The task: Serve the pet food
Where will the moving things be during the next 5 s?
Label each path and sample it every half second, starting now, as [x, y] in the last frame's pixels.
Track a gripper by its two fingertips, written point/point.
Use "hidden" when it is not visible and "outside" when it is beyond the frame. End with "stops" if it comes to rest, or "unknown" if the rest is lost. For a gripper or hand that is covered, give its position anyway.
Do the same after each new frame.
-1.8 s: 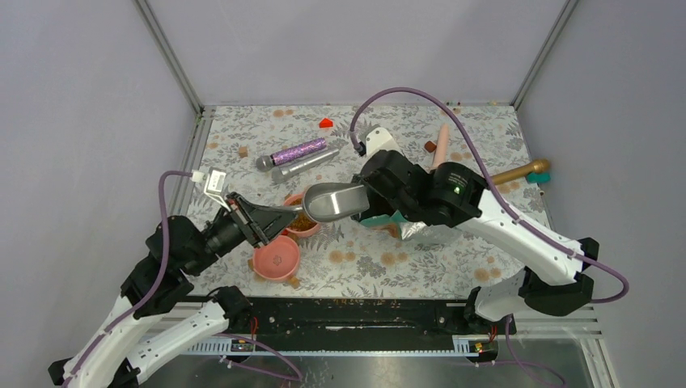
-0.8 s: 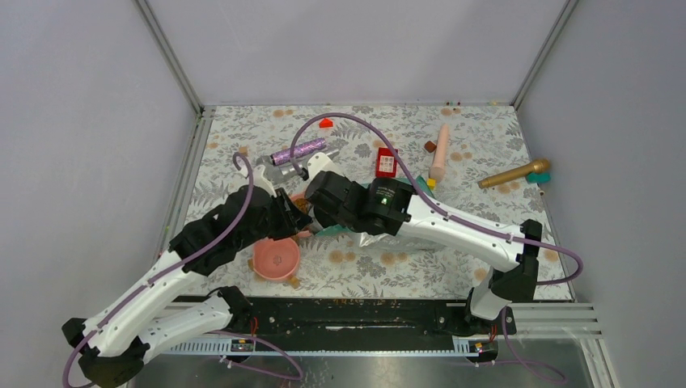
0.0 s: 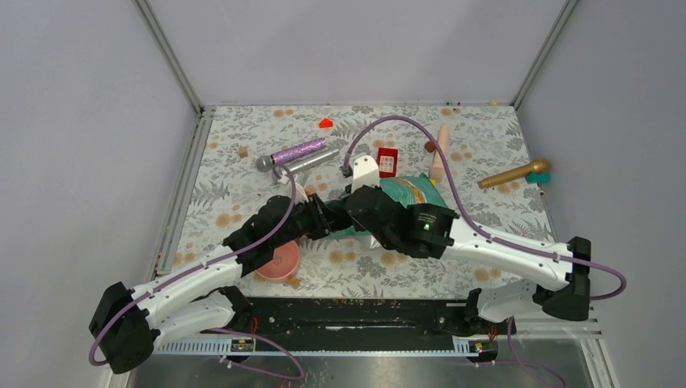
metal scoop: hidden hidden [342, 219] [340, 219] [338, 220] [339, 219] [339, 218] [341, 216] [342, 215] [329, 210] [303, 202]
robot's left gripper: [346, 221]/[350, 220] [341, 221]/[344, 219] [324, 224]/[326, 222] [314, 227]/[317, 225] [309, 227]/[311, 225] [310, 227]/[312, 227] [306, 225]/[308, 225] [316, 224]/[316, 224] [314, 225]/[314, 225] [299, 222]/[298, 222] [275, 219]/[276, 217]
robot's right gripper: [353, 202]/[353, 202] [365, 198]/[365, 198] [370, 196]/[370, 196] [366, 201]/[366, 201] [368, 202]/[368, 202] [374, 202]/[374, 202] [382, 198]/[382, 198] [386, 195]/[386, 195] [392, 192]/[392, 192] [396, 190]/[396, 190] [399, 188]/[399, 188]

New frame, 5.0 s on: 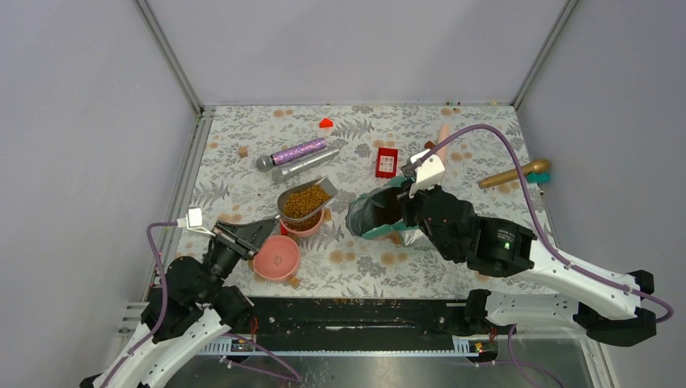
metal scoop: [301, 204] [279, 214] [264, 221] [254, 227] [242, 236] [234, 243] [235, 250] [241, 258] [246, 264] [250, 266] [253, 260]
robot's left gripper: [274, 220]/[275, 218] [251, 228]/[253, 226] [238, 237]/[241, 234] [227, 243]/[230, 241] [215, 253]/[217, 251] [206, 260]/[208, 258] [207, 263]/[210, 261] [214, 270]/[218, 268] [222, 274]/[226, 271] [227, 275]/[231, 272] [240, 265]/[245, 263]

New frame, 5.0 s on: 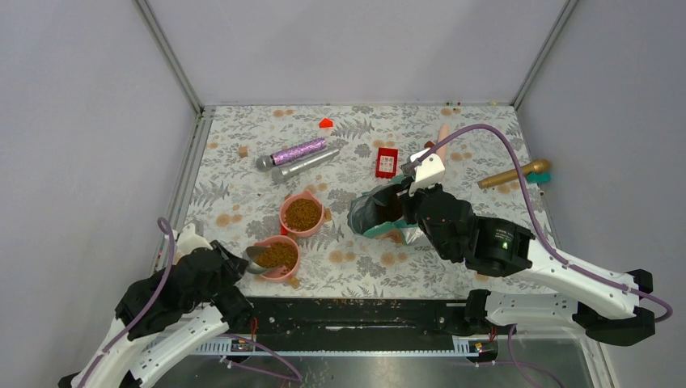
metal scoop: [253, 259] [251, 259] [248, 259] [256, 243] [282, 210] [318, 189] [345, 193] [362, 196] hidden hidden hidden
robot's left gripper: [241, 265]/[246, 262] [246, 259]/[251, 256] [233, 262]/[239, 259] [231, 252]/[237, 250] [262, 213]/[266, 211] [285, 194]/[288, 195] [314, 194]/[318, 194] [341, 199]/[347, 199] [356, 201]/[363, 202] [362, 209]/[368, 209] [335, 214]/[338, 213]
robot's right gripper: [402, 184]/[402, 184] [404, 184]/[404, 184] [403, 184]/[403, 184] [403, 183]/[403, 183] [401, 177]/[401, 177] [398, 178]/[398, 178] [394, 179]/[394, 179] stops

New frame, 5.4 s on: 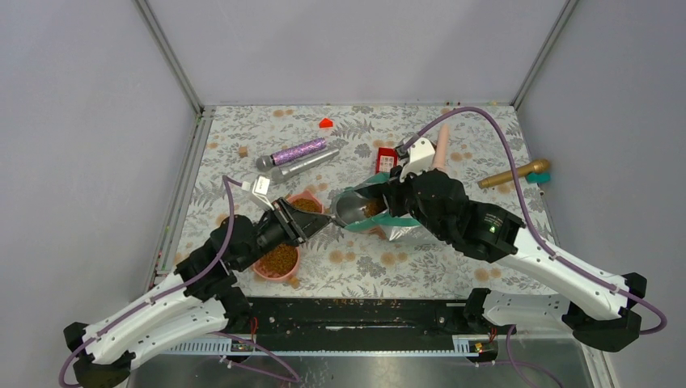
metal scoop: [353, 209] [362, 193] [365, 189] [362, 190] [355, 196] [336, 189] [307, 185] [284, 206] [266, 229] [253, 242] [249, 250]
robot's left gripper: [326, 217]/[329, 216] [352, 201]/[356, 201] [353, 196]/[357, 196] [330, 195]/[332, 195] [322, 207]/[322, 207] [303, 206]/[301, 207] [278, 197]/[277, 196] [266, 227]/[268, 225] [238, 241]/[240, 238] [228, 254]/[231, 251] [229, 256]/[234, 253]
robot's right gripper: [382, 184]/[382, 184] [393, 170]/[393, 170] [400, 167]/[400, 167] [403, 168]/[403, 168] [404, 170]/[404, 170] stops

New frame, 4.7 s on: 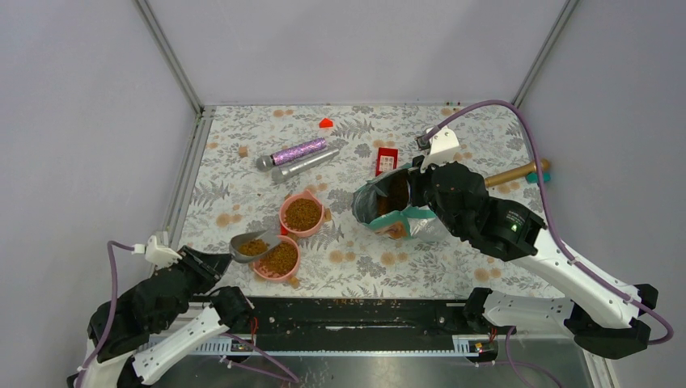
metal scoop: [249, 248] [249, 251] [250, 253] [255, 250] [293, 224] [333, 222] [348, 227] [350, 233] [350, 235] stops
robot's left gripper: [226, 258]/[230, 255] [231, 258]/[236, 255] [235, 256]/[240, 253] [235, 255]/[240, 252] [272, 229]/[276, 228] [314, 225]/[318, 224] [321, 233]/[330, 230] [308, 241]/[333, 234] [317, 192]/[346, 199] [370, 191]/[374, 194] [373, 218]/[374, 218]
robot's right gripper: [408, 172]/[408, 172] [409, 172]/[409, 172] [409, 172]/[409, 172] [410, 171]/[410, 171] [414, 170]/[414, 170] [420, 168]/[420, 168] [420, 168]/[420, 168] [420, 169]/[420, 169] [420, 170]/[420, 170] [417, 170]/[417, 170] [409, 189]/[409, 189]

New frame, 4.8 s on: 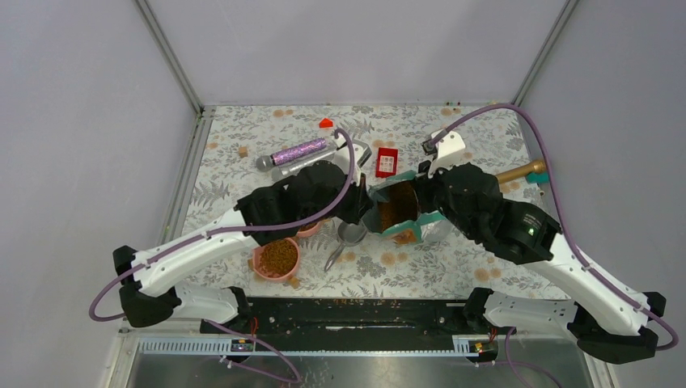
teal dog food bag: [407, 209] [400, 234] [404, 216] [404, 211] [402, 215] [405, 216] [412, 215] [413, 216] [415, 216] [417, 219] [415, 222]
robot's left gripper: [373, 203]/[373, 203] [378, 225]/[378, 225] [385, 172]/[386, 172] [388, 169]/[388, 169] [378, 169]/[387, 168] [325, 159]/[353, 170] [377, 167]/[391, 192] [396, 156]/[401, 185] [406, 176]/[406, 177] [394, 192]/[394, 192] [385, 198]/[385, 198]
robot's right gripper: [411, 179]/[411, 179] [409, 197]/[409, 197] [400, 170]/[410, 165] [418, 205]/[446, 183] [415, 200]/[421, 195] [429, 201]/[430, 200] [443, 202]/[444, 201] [442, 203]/[442, 203] [445, 203]/[445, 202] [454, 189]/[455, 189] [448, 176]/[448, 175]

